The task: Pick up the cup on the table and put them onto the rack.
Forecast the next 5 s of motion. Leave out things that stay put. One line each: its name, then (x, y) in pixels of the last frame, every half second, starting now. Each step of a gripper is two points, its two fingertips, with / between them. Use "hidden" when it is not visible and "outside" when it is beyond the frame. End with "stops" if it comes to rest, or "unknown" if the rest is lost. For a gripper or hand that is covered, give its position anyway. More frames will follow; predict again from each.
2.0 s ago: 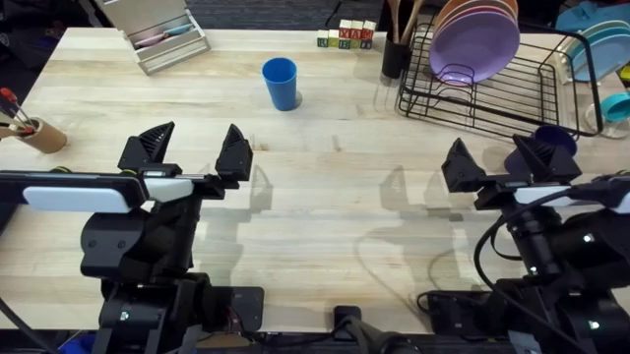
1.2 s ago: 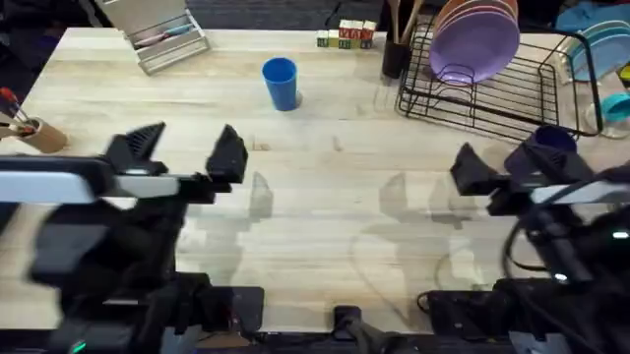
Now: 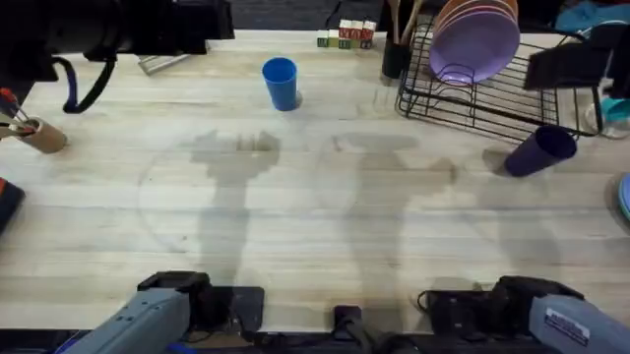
dark purple cup: (540, 150) (540, 150) (540, 150) (540, 150) (536, 153) (539, 157) (532, 107) (513, 24) (452, 52) (433, 68) (430, 74)
robot's right gripper: (535, 77)/(610, 82) (525, 109)/(585, 123) (504, 123)/(558, 135) (494, 131)/(544, 140) (507, 141)/(515, 142) (518, 152)/(518, 152) (566, 85)/(567, 85) (501, 9)/(502, 9) (437, 44)/(437, 44) (417, 65)/(418, 64) (413, 75)/(413, 75)

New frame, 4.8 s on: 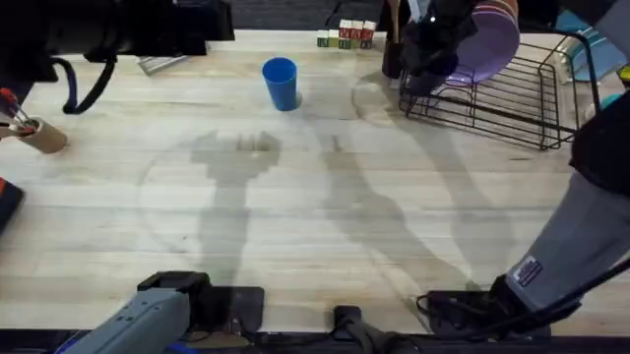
robot's left gripper: (145, 24)/(212, 24) (145, 24)/(212, 24) (145, 24)/(212, 24) (145, 24)/(212, 24) (145, 24)/(212, 24) (145, 24)/(212, 24) (145, 24)/(212, 24) (145, 24)/(212, 24) (160, 27)/(222, 27) (208, 48)/(254, 47) (228, 63)/(268, 59)
robot's right gripper: (417, 68)/(417, 68) (411, 78)/(411, 78) (408, 79)/(414, 76) (408, 79)/(418, 74) (404, 71)/(416, 63) (390, 50)/(420, 30) (363, 54)/(404, 19) (401, 7)/outside (504, 45)/(582, 5) (517, 53)/(593, 23) (516, 49)/(592, 21)

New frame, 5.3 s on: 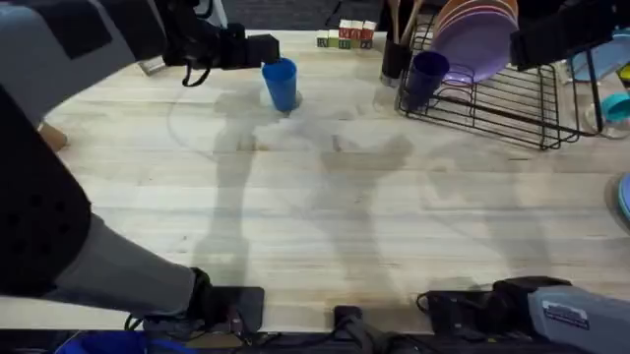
blue cup: (281, 84) (281, 84) (275, 85) (282, 81) (355, 22) (440, 3) (445, 21) (447, 19) (447, 20) (442, 33) (436, 43)
robot's left gripper: (229, 62)/(269, 58) (235, 75)/(270, 70) (258, 73)/(259, 73) (268, 65)/(268, 65) outside outside outside outside outside (432, 13)/(432, 13) (424, 25)/(424, 25)
robot's right gripper: (516, 49)/(592, 21) (516, 48)/(593, 21) (514, 49)/(590, 21) (516, 48)/(593, 20) (540, 50)/(627, 19) (558, 57)/outside stops

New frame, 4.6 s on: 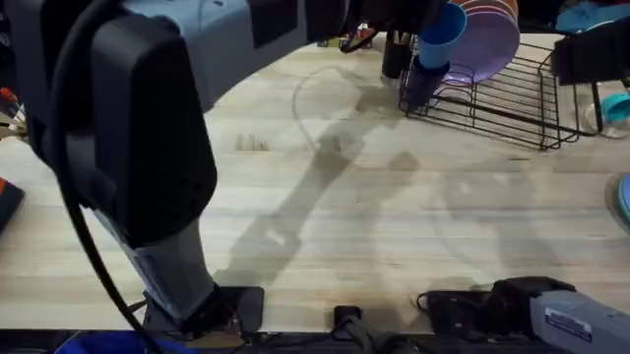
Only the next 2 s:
blue cup: (441, 35) (434, 45) (428, 66) stops
robot's left gripper: (431, 14)/(431, 14) (424, 25)/(424, 25) (422, 24)/(426, 25) (418, 24)/(430, 26) (397, 24)/(414, 26)

